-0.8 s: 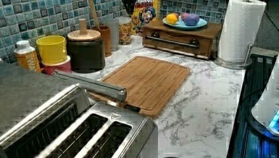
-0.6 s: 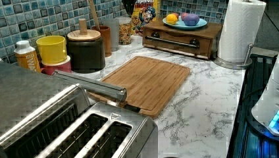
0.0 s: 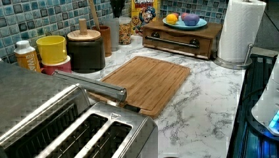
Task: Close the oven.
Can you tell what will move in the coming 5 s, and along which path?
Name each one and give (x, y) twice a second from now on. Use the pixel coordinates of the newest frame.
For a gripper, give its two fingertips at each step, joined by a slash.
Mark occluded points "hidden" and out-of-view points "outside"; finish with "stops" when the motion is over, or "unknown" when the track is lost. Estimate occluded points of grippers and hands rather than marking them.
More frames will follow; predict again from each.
glass oven door with silver handle: (82, 95) (82, 95) (82, 95) (82, 95) (82, 95) (82, 95) (82, 95) (82, 95) (81, 94) (80, 91) (76, 87)
black robot gripper: (116, 18)/(118, 17) (113, 30)/(116, 31) (112, 51)/(115, 52) (105, 62)/(107, 63) (100, 68)/(102, 69) (96, 74)/(99, 76) (92, 81)/(95, 82) (94, 83)/(97, 84) (94, 82)/(98, 83) (93, 77)/(96, 78) (88, 70)/(91, 71)

